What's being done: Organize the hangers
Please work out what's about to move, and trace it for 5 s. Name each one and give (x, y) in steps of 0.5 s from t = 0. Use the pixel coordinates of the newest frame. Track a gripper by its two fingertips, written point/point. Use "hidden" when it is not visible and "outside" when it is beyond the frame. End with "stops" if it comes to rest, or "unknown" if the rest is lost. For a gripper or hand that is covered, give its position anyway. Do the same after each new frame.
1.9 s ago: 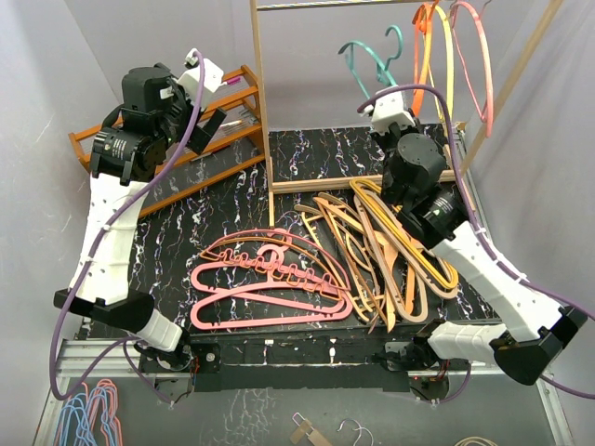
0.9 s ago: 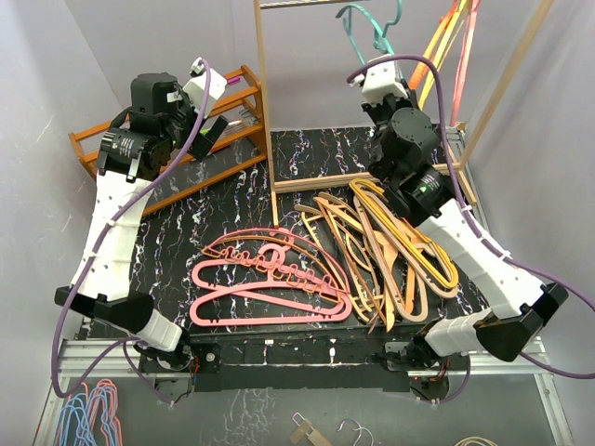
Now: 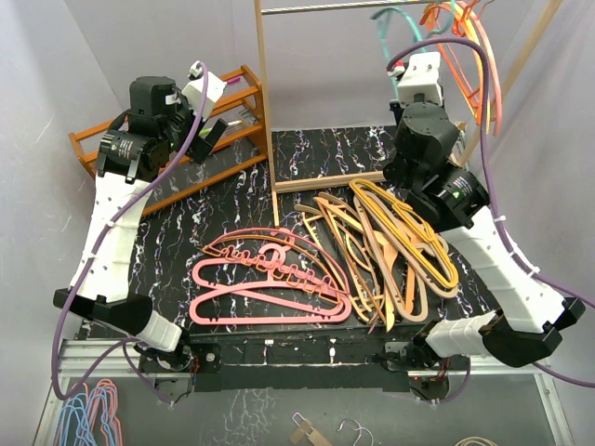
teal hanger: (415, 51) (370, 63) (390, 45) (402, 46) (406, 49) (411, 53) (415, 56) (422, 57) (434, 54) (440, 55) (435, 56)
pink hanger with wavy bar: (277, 257) (277, 257) (277, 257) (277, 257) (277, 257) (277, 257) (277, 257) (277, 257) (277, 257) (288, 248) (285, 249)
left gripper: (223, 122)/(167, 80) (222, 120)/(167, 79) (222, 120)/(167, 79) (225, 136)/(176, 99) (229, 163)/(190, 133) (233, 190)/(204, 168) (237, 218)/(219, 202) (243, 234)/(232, 225) (251, 232)/(244, 227) (250, 236)/(245, 232) (244, 236)/(239, 232)
right gripper: (396, 100)/(403, 98) (365, 103)/(373, 101) (388, 97)/(396, 94) (395, 101)/(406, 96) (391, 118)/(407, 110) (386, 136)/(408, 125) (381, 154)/(409, 139) (375, 171)/(405, 154) (367, 187)/(395, 167) (354, 206)/(382, 183) (339, 226)/(364, 200)

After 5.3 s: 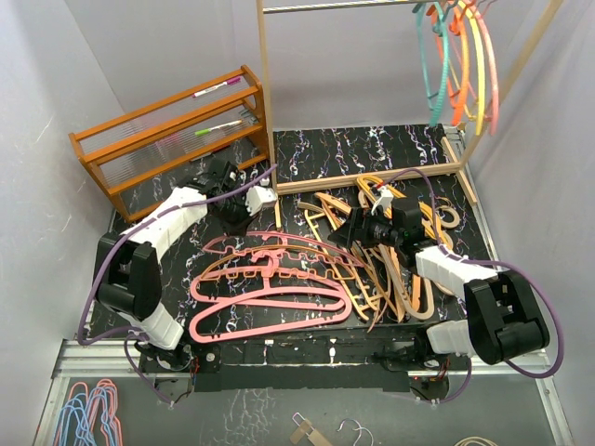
teal hanger: (432, 58) (437, 59) (443, 60) (433, 60) (440, 60) (428, 60) (445, 61) (444, 61) stops
pink hanger with wavy bar: (284, 250) (282, 258) (287, 261) (295, 259) (292, 249) (289, 239) (286, 226) (286, 223) (286, 219) (289, 214) (304, 199)
left gripper: (240, 236)/(234, 231) (240, 246)/(234, 242) (247, 250)/(242, 245) (256, 245)/(251, 240) (247, 231)/(241, 225) (245, 219)/(239, 213) (242, 201)/(236, 196) (241, 197)/(236, 192) (240, 194)/(235, 188) (238, 187)/(229, 178) (224, 161)/(190, 131)
right gripper: (329, 239)/(351, 212) (329, 237)/(351, 211) (329, 237)/(351, 211) (327, 240)/(350, 213) (327, 246)/(349, 217) (327, 249)/(349, 221) (326, 241)/(348, 219) (329, 237)/(345, 221) (331, 233)/(342, 223) (335, 227)/(341, 223) (348, 213)/(354, 208)

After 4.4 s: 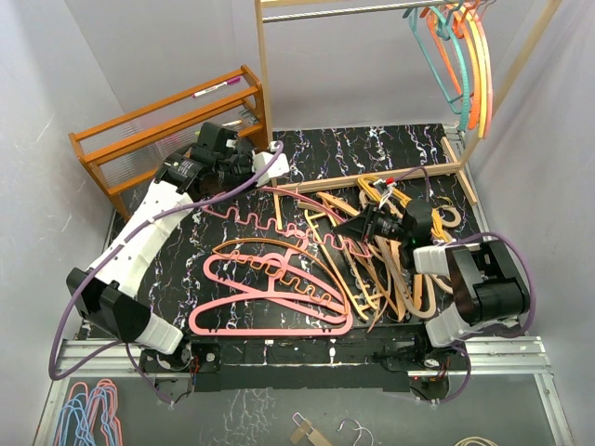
teal hanger: (441, 61) (440, 61) (439, 61) (438, 61) (438, 58) (437, 57) (430, 58) (439, 58) (429, 58) stops
pink hanger with wavy bar: (286, 216) (302, 201) (317, 186) (333, 170) (388, 112) (393, 76) (390, 69) (396, 62) (389, 58) (384, 61) (380, 63)
left gripper: (240, 190)/(234, 185) (226, 165)/(196, 138) (211, 139)/(158, 91) (197, 113)/(120, 44) (203, 157)/(162, 122) (207, 204)/(190, 187) (214, 215)/(197, 199) (223, 225)/(206, 210) (225, 228)/(208, 212) (240, 238)/(226, 225) (248, 246)/(239, 236)
right gripper: (334, 230)/(339, 225) (346, 215)/(352, 210) (358, 200)/(365, 195) (370, 185)/(377, 180) (417, 138)/(426, 133) (420, 99)/(429, 95) (415, 88)/(424, 84) (423, 84)/(432, 80) (412, 75)/(421, 70) (386, 121)/(410, 114) (373, 155)/(402, 145)

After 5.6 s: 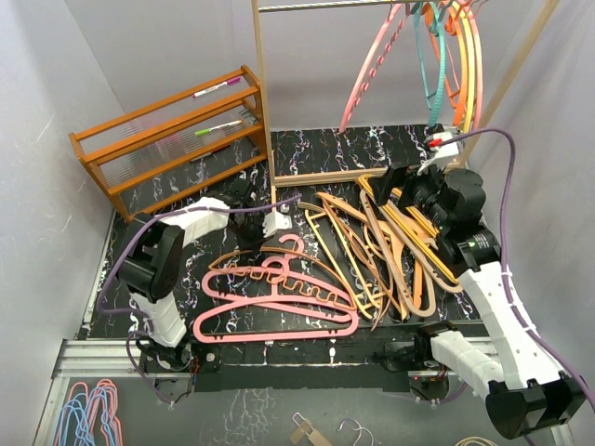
pink hanger with wavy bar: (374, 61) (380, 64) (391, 64) (388, 62) (394, 58) (389, 60) (391, 60) (395, 60) (390, 61) stops
orange hanger with wavy bar: (283, 274) (278, 262) (275, 256) (274, 254) (270, 249) (270, 238) (265, 213) (311, 187) (351, 128) (356, 75) (355, 60)
left gripper: (251, 252)/(247, 246) (240, 235)/(236, 229) (236, 228)/(231, 222) (234, 225)/(229, 220) (228, 220)/(224, 214) (226, 213)/(221, 206) (236, 209)/(215, 186) (235, 163)/(199, 136) (227, 139)/(186, 109) (222, 136)/(182, 105) (225, 177)/(193, 150)
right gripper: (368, 181)/(394, 167) (337, 231)/(363, 207) (315, 260)/(341, 234) (311, 271)/(334, 247) (316, 275)/(327, 264) (325, 260)/(331, 254) (329, 235)/(334, 229) (357, 209)/(364, 203) (396, 161)/(404, 156) (401, 111)/(411, 106) (387, 103)/(402, 98)

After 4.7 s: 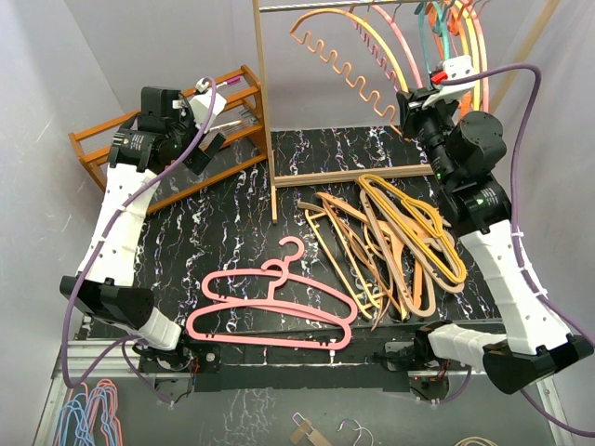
orange hanger with wavy bar: (353, 61) (355, 59) (358, 56) (339, 64) (342, 65) (348, 65) (344, 65) (347, 65) (344, 65) (344, 65) (349, 65)
pink plastic hanger: (270, 315) (270, 315) (270, 315) (270, 315) (270, 315) (270, 315) (267, 310) (279, 279) (272, 268) (278, 251) (283, 242)
left gripper: (221, 137)/(182, 106) (226, 197)/(198, 171) (231, 258)/(213, 237) (236, 303)/(228, 279) (242, 310)/(237, 287) (241, 310)/(238, 292) (242, 300)/(240, 291) (243, 267)/(242, 260) (242, 258)/(240, 251) (244, 241)/(243, 233) (249, 233)/(245, 218)
right gripper: (398, 96)/(407, 91) (382, 106)/(400, 101) (366, 117)/(392, 110) (363, 150)/(391, 140) (366, 153)/(394, 142) (360, 168)/(386, 156) (347, 202)/(372, 181) (328, 254)/(353, 224) (325, 265)/(353, 232) (328, 272)/(351, 246) (335, 260)/(342, 253)

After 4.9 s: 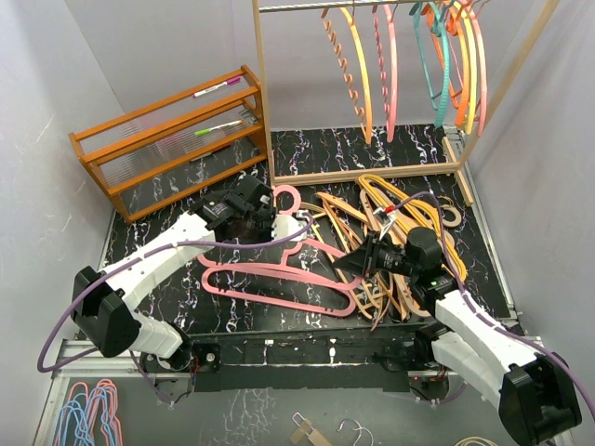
pink hanger with wavy bar: (387, 65) (388, 65) (390, 65) (389, 65) (389, 65) (389, 65) (389, 65) (391, 63) (393, 59) stops
pink plastic hanger: (280, 250) (304, 197) (335, 164) (352, 100) (350, 66) (336, 60) (325, 64) (320, 67) (318, 67) (325, 67) (323, 68)
left gripper: (244, 240)/(243, 232) (277, 193)/(260, 134) (243, 116)/(186, 56) (226, 93)/(157, 40) (226, 93)/(160, 42) (228, 96)/(163, 44) (232, 189)/(201, 161) (234, 248)/(221, 229) (240, 272)/(233, 252) (240, 281)/(236, 264) (236, 278)/(233, 269)
right gripper: (333, 266)/(339, 259) (349, 223)/(356, 216) (374, 191)/(382, 185) (388, 136)/(396, 130) (383, 99)/(391, 95) (370, 91)/(379, 86) (359, 94)/(367, 88) (351, 110)/(373, 101) (351, 149)/(383, 136) (348, 176)/(380, 159) (337, 226)/(364, 202)

